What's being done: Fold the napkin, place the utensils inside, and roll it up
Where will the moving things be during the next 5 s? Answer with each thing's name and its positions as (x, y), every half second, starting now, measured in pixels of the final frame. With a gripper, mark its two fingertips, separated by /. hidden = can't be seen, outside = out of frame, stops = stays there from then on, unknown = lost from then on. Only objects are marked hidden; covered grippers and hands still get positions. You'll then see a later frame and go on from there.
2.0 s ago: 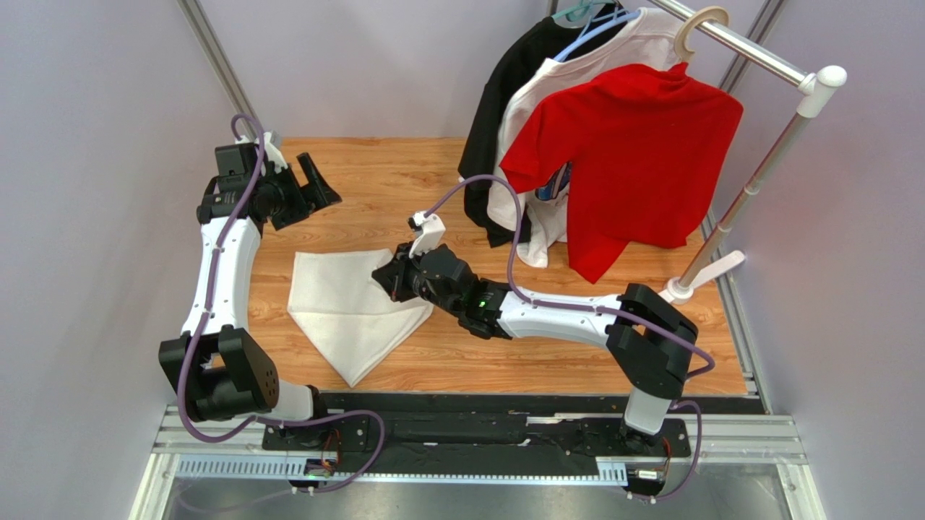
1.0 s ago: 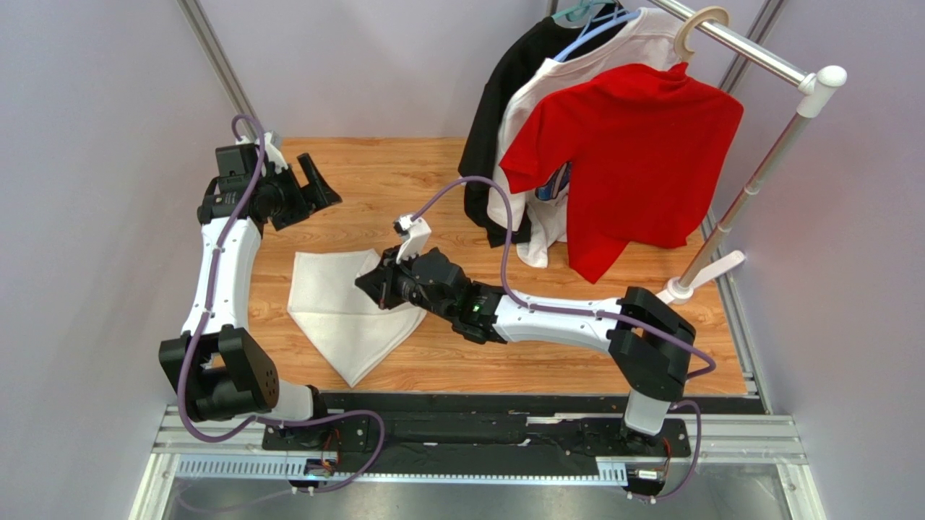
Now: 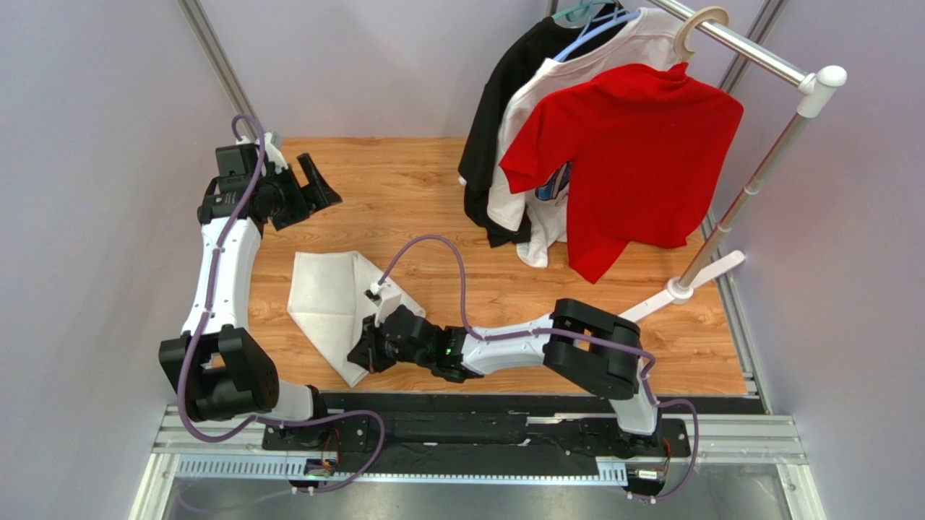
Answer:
white cloth napkin: (348, 311) (348, 311) (348, 311) (348, 311) (348, 311) (348, 311) (370, 304) (432, 286) stops
robot's left gripper: (308, 214)/(339, 198) (309, 214)/(339, 198) (309, 214)/(339, 198) (304, 215)/(336, 199) (279, 264)/(308, 241) (285, 260)/(313, 237) (308, 252)/(337, 233) (363, 269)/(395, 259) (380, 332)/(407, 319) stops
robot's right gripper: (349, 355)/(349, 355) (350, 362)/(350, 362) (345, 367)/(361, 357) (386, 296)/(410, 284) (395, 284)/(411, 274) (386, 294)/(394, 290) (414, 290)/(414, 290) (477, 287)/(477, 287) (484, 290)/(507, 291) (481, 310)/(502, 315) (473, 321)/(488, 325)

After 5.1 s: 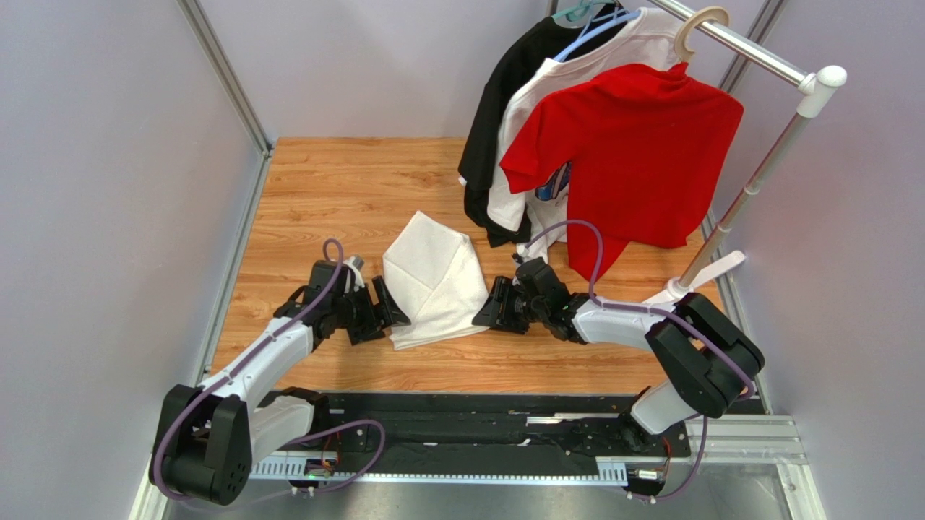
robot's left gripper: (385, 333)/(409, 321) (386, 341)/(409, 329) (393, 349)/(410, 339) (397, 345)/(410, 336) (392, 347)/(407, 337) (396, 339)/(406, 332) (405, 333)/(405, 333) (397, 322)/(397, 322) (394, 332)/(394, 332) stops

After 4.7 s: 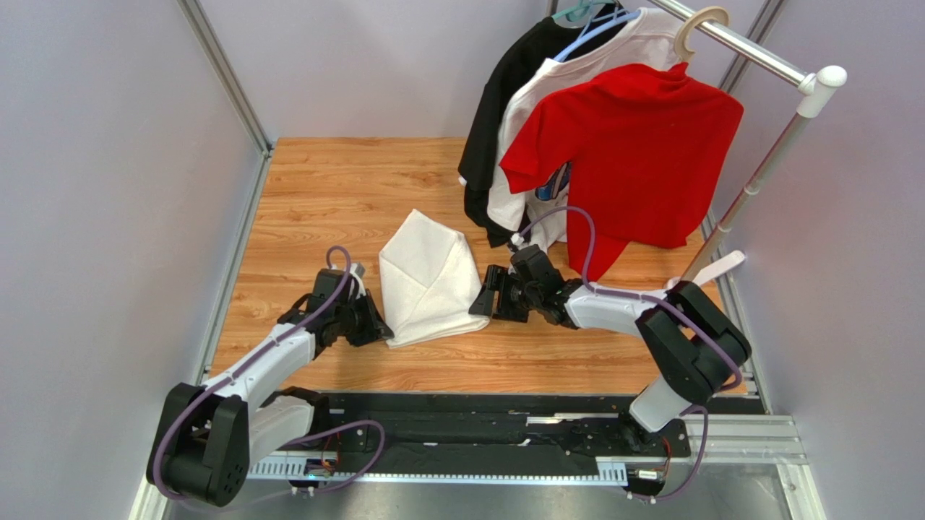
white cloth napkin: (432, 285) (432, 285) (435, 285) (444, 286) (454, 288) stops
robot's left gripper: (391, 334)/(392, 334) (387, 334)/(393, 332) (378, 322)/(401, 317) (417, 304)/(439, 313) (453, 318)/(470, 335) (460, 325)/(477, 347) (462, 324)/(479, 345) (464, 325)/(482, 346) (463, 324)/(479, 339) (462, 330)/(471, 338) (470, 336)/(470, 336)
robot's right gripper: (470, 310)/(491, 314) (471, 312)/(482, 314) (477, 313)/(478, 313) (488, 315)/(488, 315) (501, 317)/(501, 317) stops

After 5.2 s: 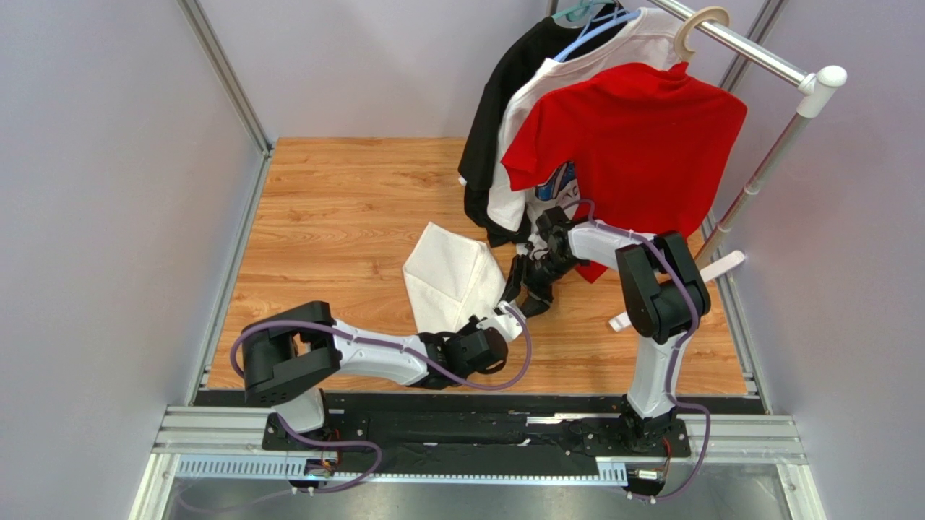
white cloth napkin: (460, 292) (465, 296) (471, 300) (470, 302) (465, 309) stops
robot's left gripper: (474, 338)/(474, 338) (480, 340)/(480, 340) (485, 346)/(485, 346) (481, 347)/(481, 347) (455, 350)/(476, 368) (441, 334)/(470, 351) (399, 350)/(434, 350) (410, 358)/(439, 353) (410, 360)/(437, 355) (412, 370)/(435, 360) (422, 371)/(442, 361)
robot's right gripper: (498, 308)/(513, 318) (543, 285)/(556, 301) (525, 292)/(542, 290) (517, 303)/(535, 295) (522, 315)/(541, 314) (511, 346)/(529, 348) (503, 343)/(519, 345) (496, 343)/(511, 345) (506, 342)/(510, 342) stops

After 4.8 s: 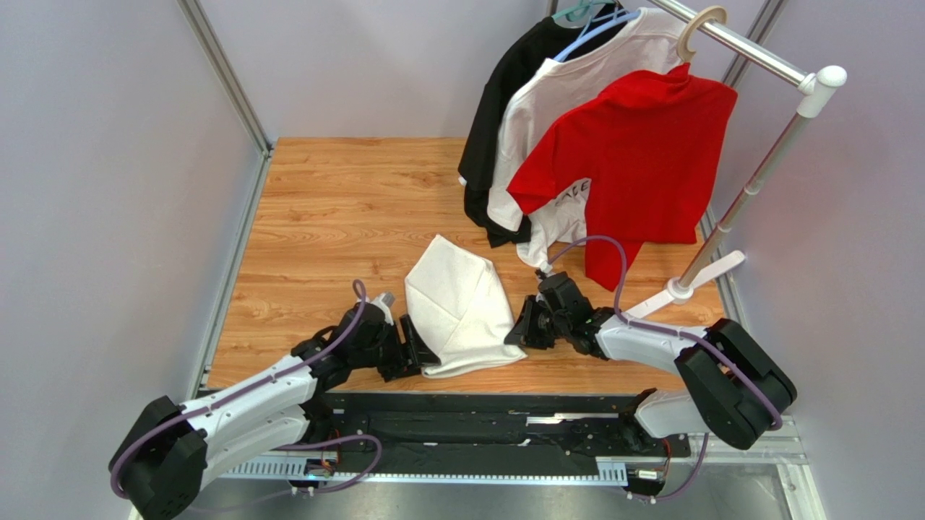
robot's left gripper: (420, 370)/(439, 360) (424, 371)/(445, 360) (422, 371)/(447, 359) (412, 358)/(441, 346) (381, 309)/(412, 298) (374, 302)/(407, 295) stops
robot's right gripper: (506, 340)/(508, 340) (506, 339)/(507, 340) (506, 339)/(507, 340) (510, 332)/(529, 337) (471, 360)/(491, 360) (434, 382)/(456, 383) (417, 382)/(439, 383) (415, 387)/(437, 387) (416, 387)/(439, 388) (414, 384)/(436, 385) (412, 376)/(434, 378)

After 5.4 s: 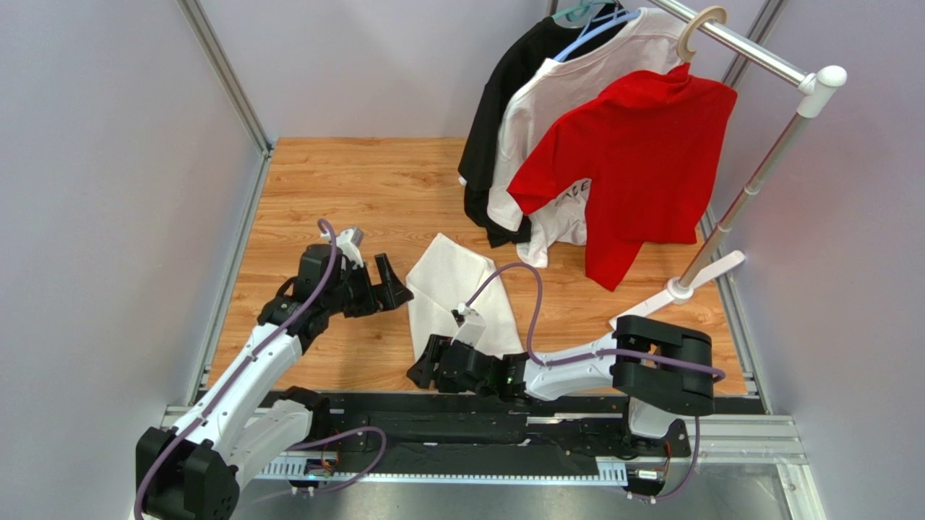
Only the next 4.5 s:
white cloth napkin: (462, 311) (462, 311) (462, 311) (462, 310) (459, 307) (444, 298) (435, 292) stops
robot's left gripper: (379, 301)/(410, 294) (379, 303)/(410, 296) (374, 302)/(407, 295) (366, 293)/(400, 284) (341, 264)/(374, 252) (332, 257)/(366, 245) (326, 258)/(359, 245) (329, 260)/(361, 247) stops
robot's right gripper: (409, 372)/(430, 374) (403, 395)/(424, 386) (440, 366)/(458, 343) (420, 367)/(436, 344) (414, 335)/(435, 324) (390, 308)/(412, 302) (419, 308)/(438, 293) (429, 361)/(439, 337) stops

